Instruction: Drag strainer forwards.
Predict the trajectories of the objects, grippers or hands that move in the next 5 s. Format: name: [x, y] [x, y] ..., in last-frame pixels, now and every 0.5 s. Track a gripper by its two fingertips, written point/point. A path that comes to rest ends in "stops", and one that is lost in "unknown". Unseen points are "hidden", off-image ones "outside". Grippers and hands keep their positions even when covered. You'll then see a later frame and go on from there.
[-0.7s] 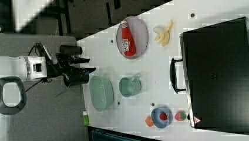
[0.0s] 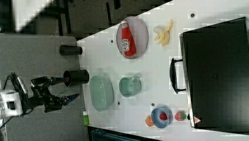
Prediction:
green oval strainer: [101, 93] [101, 93] [101, 93] [101, 93] [101, 93] [101, 90] [100, 86] [100, 82] [99, 76] [99, 70] [98, 66]
robot gripper: [69, 79]/[79, 95] [77, 80]/[85, 94] [84, 82]/[91, 94] [93, 83]/[98, 95] [102, 84]/[104, 97] [102, 79]/[104, 92] [101, 74]/[104, 86] [100, 68]/[103, 80] [99, 61]/[102, 73] [98, 55]/[101, 67] [96, 50]/[99, 62]

